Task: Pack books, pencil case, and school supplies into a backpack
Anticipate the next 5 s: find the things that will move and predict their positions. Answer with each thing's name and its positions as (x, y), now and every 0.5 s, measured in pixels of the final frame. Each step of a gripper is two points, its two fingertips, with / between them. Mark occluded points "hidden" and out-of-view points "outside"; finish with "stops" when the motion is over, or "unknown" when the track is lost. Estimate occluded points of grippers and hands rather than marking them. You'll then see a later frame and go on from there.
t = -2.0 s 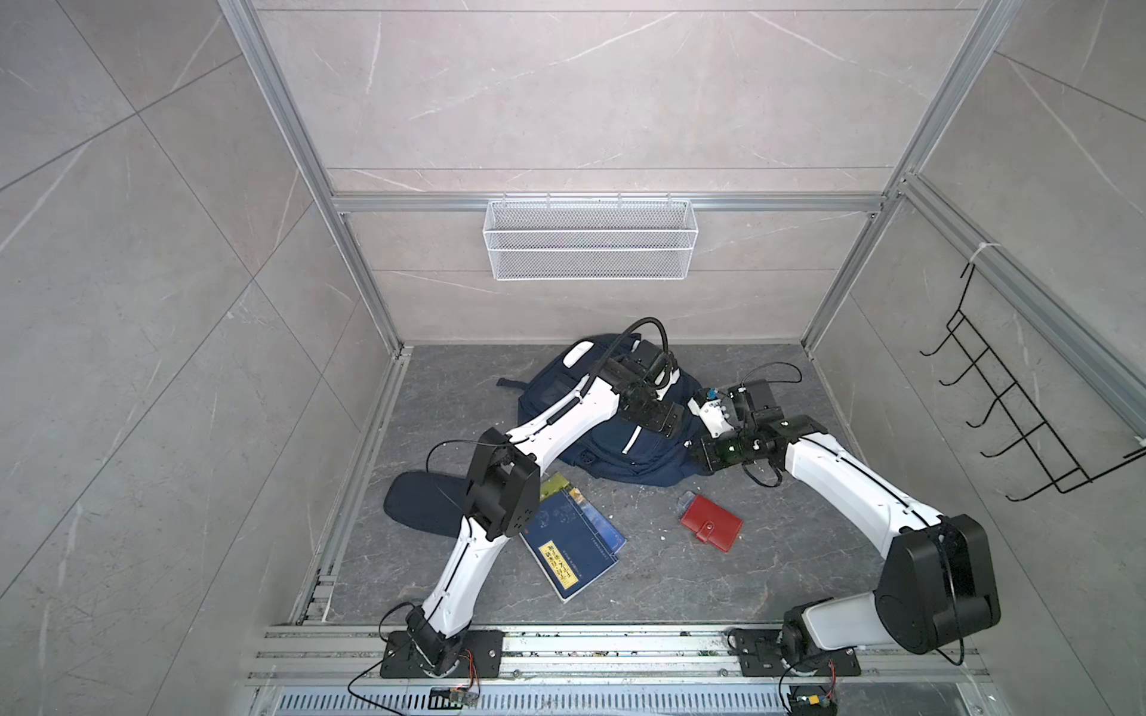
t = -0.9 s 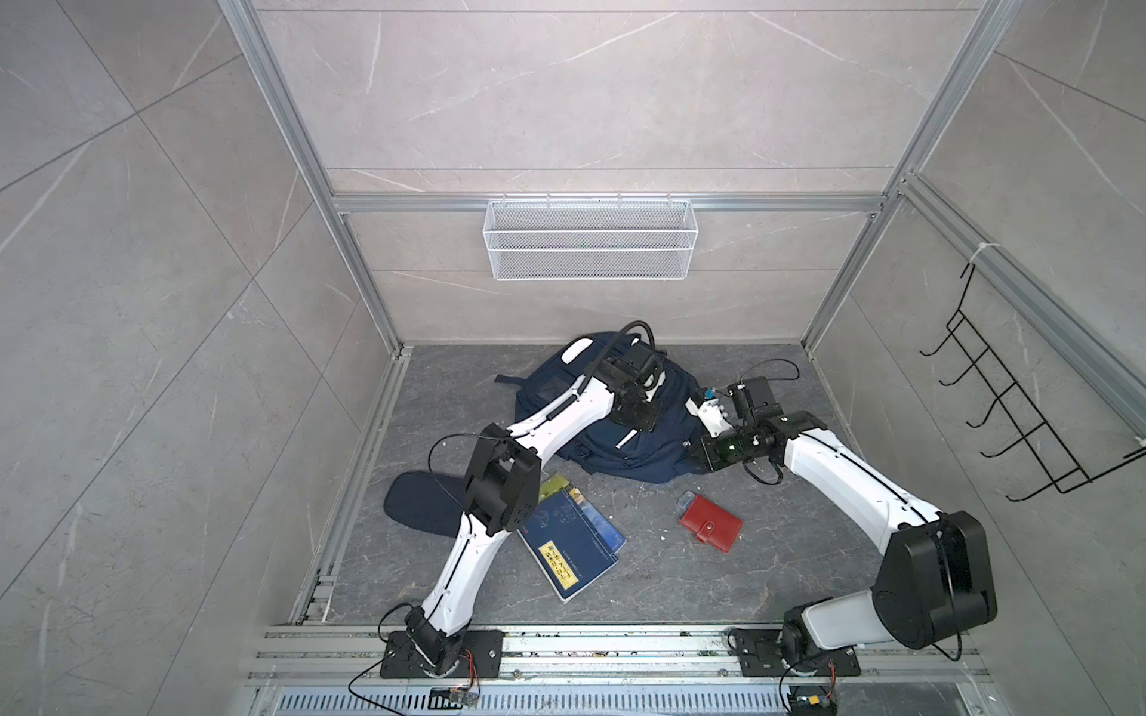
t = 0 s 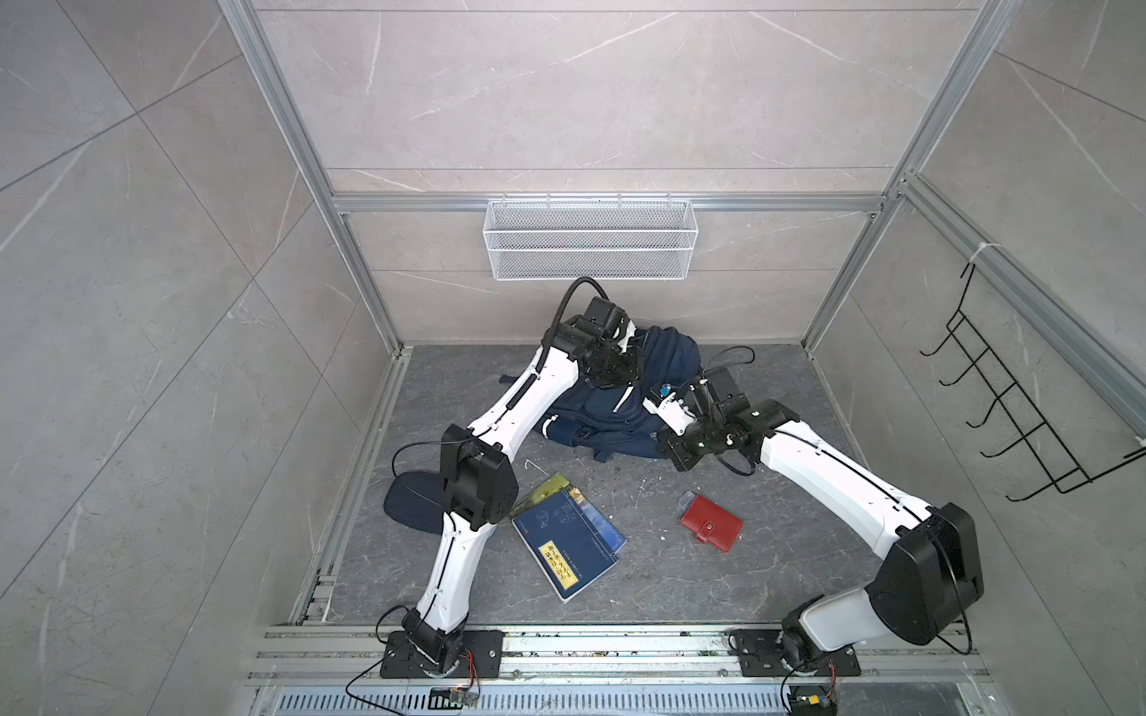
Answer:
Animal Farm book: (571, 521) (571, 521) (571, 521) (571, 521) (571, 521) (571, 521) (571, 521) (571, 521) (571, 522) (571, 523) (595, 496)
left gripper: (638, 376)/(632, 379) (643, 365)/(639, 371) (641, 364)/(637, 369) (639, 362)/(635, 368) (625, 387)/(620, 394) (593, 451)/(586, 463) (561, 516)/(552, 532) (557, 516)/(548, 533) (559, 512)/(551, 529) (562, 509)/(554, 524) (577, 485)/(572, 498)
right gripper: (657, 440)/(661, 449) (630, 447)/(634, 455) (625, 450)/(628, 457) (619, 452)/(623, 459) (613, 460)/(616, 467) (604, 477)/(608, 486) (596, 494)/(600, 505) (578, 501)/(584, 512) (581, 504)/(585, 514) (583, 506)/(587, 517) (610, 483)/(613, 493)

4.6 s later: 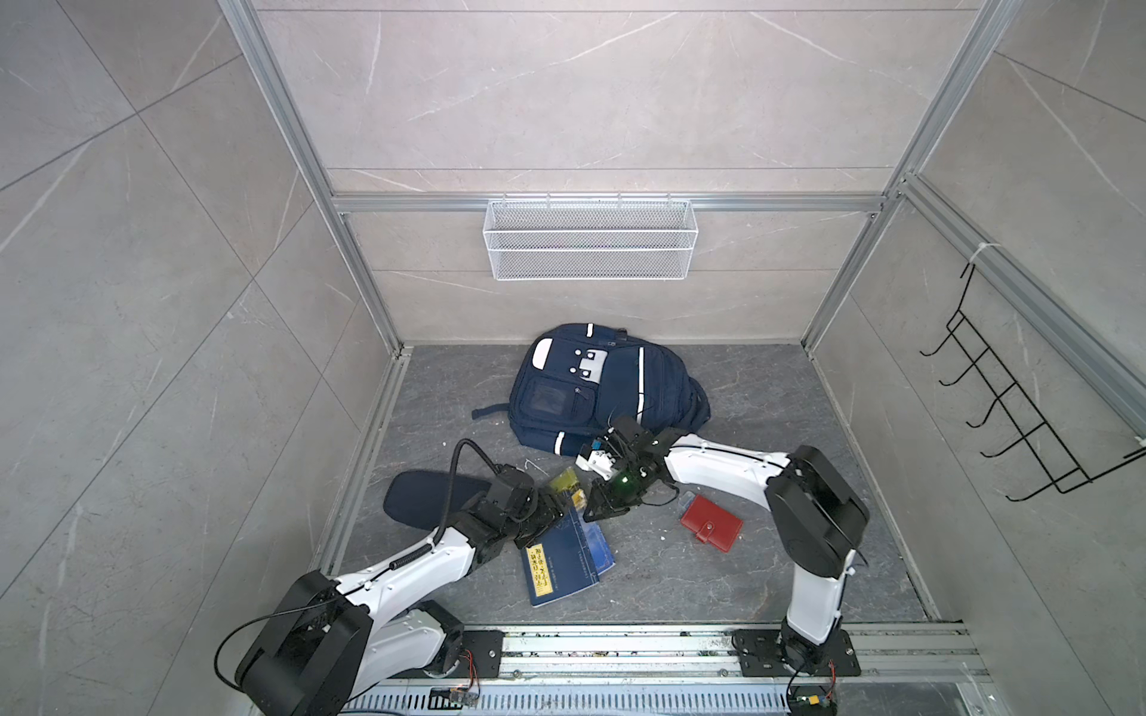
Animal Farm book: (571, 523) (600, 489) (630, 456) (635, 439) (635, 427) (634, 414) (633, 407) (632, 401) (620, 365) (641, 337) (647, 333)
left gripper: (562, 508)/(555, 523) (580, 479)/(576, 492) (598, 450)/(597, 461) (609, 431)/(609, 441) (618, 414)/(618, 424) (627, 397)/(627, 406) (625, 392)/(625, 400) (621, 390)/(621, 397) (604, 360)/(604, 369) (627, 335)/(628, 344) (629, 335)/(631, 344)
right gripper: (584, 507)/(587, 517) (617, 477)/(620, 487) (650, 448)/(652, 457) (658, 434)/(659, 442) (658, 423)/(660, 431) (659, 412)/(661, 419) (662, 404)/(664, 411) (666, 397)/(668, 405) (670, 372)/(680, 394) (666, 362)/(682, 385) (677, 359)/(689, 383)

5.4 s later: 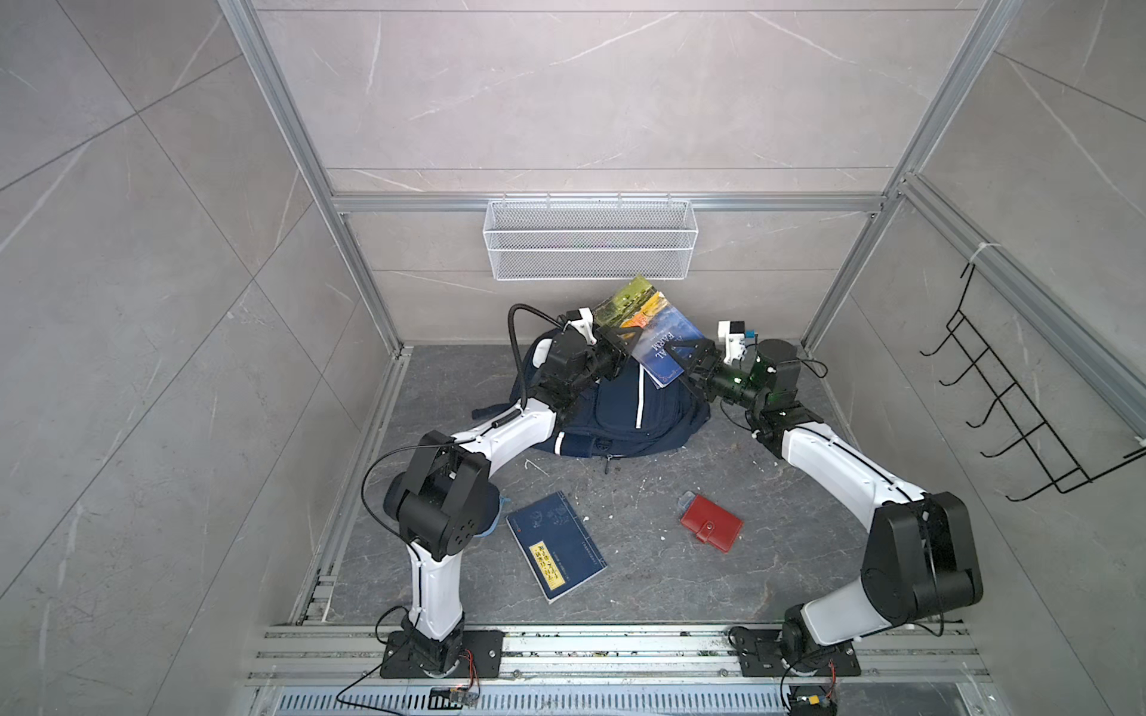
navy backpack: (603, 392) (603, 392) (603, 392) (602, 392) (601, 393) (602, 395) (612, 399) (642, 407) (660, 417) (655, 418) (641, 418)
Animal Farm book: (650, 331) (657, 333) (729, 355) (760, 373) (764, 389) (748, 400) (703, 401) (670, 401) hidden hidden hidden
left gripper: (632, 335)/(634, 344) (636, 333)/(638, 342) (659, 366)/(652, 378) (663, 388)/(654, 398) (656, 402)/(648, 408) (640, 394)/(634, 399) (621, 361)/(619, 368) (646, 361)/(644, 368) (665, 372)/(664, 379) (661, 374)/(659, 381) (654, 387)/(649, 395)
right gripper: (664, 344)/(673, 360) (668, 349)/(671, 356) (734, 366)/(737, 374) (765, 383)/(767, 392) (771, 401)/(773, 410) (760, 411)/(762, 419) (719, 409)/(723, 416) (684, 407)/(687, 415) (688, 411)/(692, 420) (684, 413)/(689, 426) (701, 413)/(706, 435)

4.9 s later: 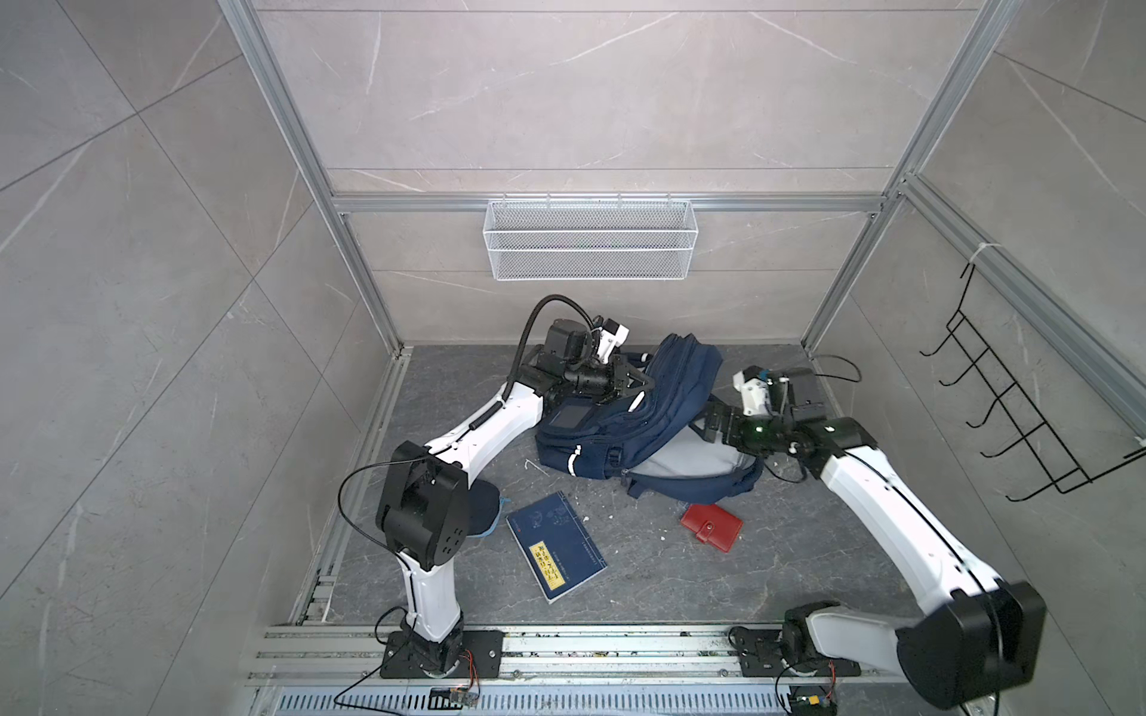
navy backpack: (646, 421) (621, 408) stops
dark blue book with yellow label: (557, 546) (557, 546) (557, 546) (557, 546) (558, 546) (564, 541) (569, 537) (598, 456) (646, 453) (649, 467) (654, 476)
left gripper: (654, 381)/(650, 388) (654, 408)/(646, 419) (625, 421)/(620, 437) (565, 514)/(557, 531) (545, 550)/(536, 566) (551, 545)/(543, 560) (555, 541)/(548, 555) (587, 482)/(585, 492) (621, 417)/(620, 428) (644, 432)/(640, 441) (639, 435)/(636, 444)
right gripper: (693, 412)/(697, 433) (734, 421)/(743, 440) (686, 431)/(691, 451) (610, 480)/(609, 500) (572, 507)/(568, 524) (566, 508)/(561, 525) (573, 512)/(569, 528) (607, 447)/(609, 456) (654, 447)/(655, 456) (656, 462)/(660, 471) (663, 467)/(666, 476)

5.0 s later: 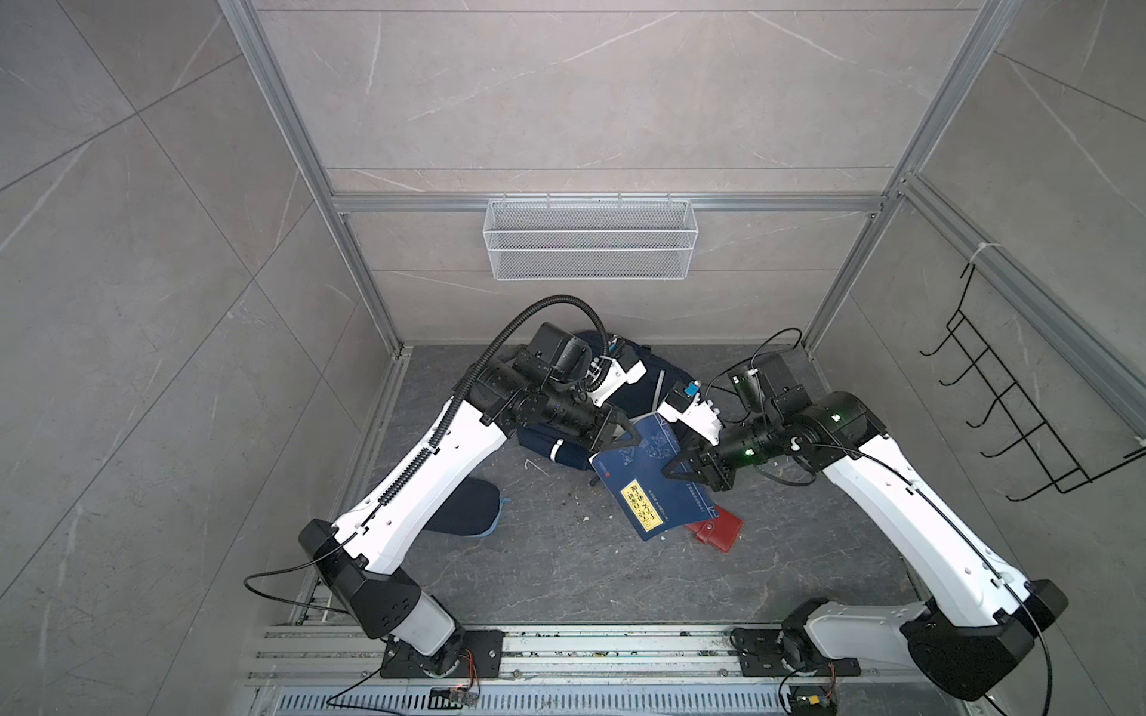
dark blue book with yellow label: (654, 476) (648, 451) (632, 405) (636, 392) (640, 378) (642, 377) (655, 372) (712, 384) (766, 403) (778, 415) (774, 417)
left gripper: (639, 435)/(636, 444) (627, 419)/(623, 428) (602, 379)/(600, 388) (605, 367)/(603, 376) (605, 356)/(603, 365) (607, 355)/(605, 364) (604, 354)/(599, 371) (644, 384)/(635, 398) (681, 413)/(670, 422) (690, 428)/(678, 436) (684, 433)/(675, 438)
right gripper: (663, 467)/(666, 476) (670, 430)/(680, 449) (688, 412)/(704, 433) (698, 401)/(711, 424) (684, 395)/(698, 414) (671, 387)/(676, 398) (677, 377)/(680, 386) (724, 393)/(726, 402) (769, 413)/(771, 422) (781, 425)/(783, 434) (782, 430)/(784, 439)

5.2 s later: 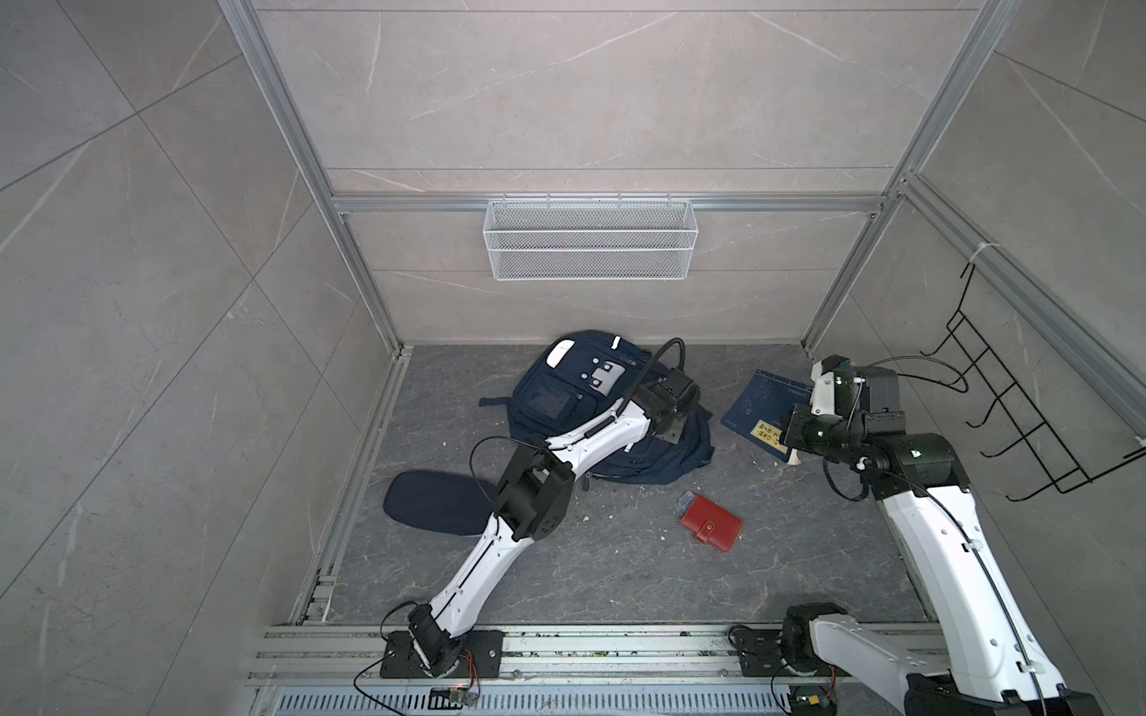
navy backpack: (607, 408) (603, 415) (614, 421) (640, 424) (654, 424) (658, 426) (659, 426) (659, 426) (659, 426) (655, 428) (648, 432)
dark blue book with yellow label: (770, 415) (733, 410) (697, 406) (680, 403) hidden hidden hidden hidden hidden hidden hidden
left gripper: (679, 431)/(671, 435) (625, 376)/(622, 383) (627, 369)/(625, 376) (651, 370)/(649, 377) (665, 368)/(663, 376) (672, 371)/(670, 378) (673, 371)/(671, 378) (673, 371)/(671, 378) (673, 371)/(671, 378) (674, 378)/(671, 385) (675, 391)/(671, 398)
right gripper: (782, 430)/(784, 439) (750, 415)/(753, 424) (713, 408)/(716, 415) (688, 408)/(691, 416) (678, 415)/(682, 424) (680, 422)/(684, 431) (680, 424)/(684, 433) (680, 423)/(686, 437) (686, 422)/(693, 439) (711, 422)/(719, 440) (745, 422)/(754, 439)

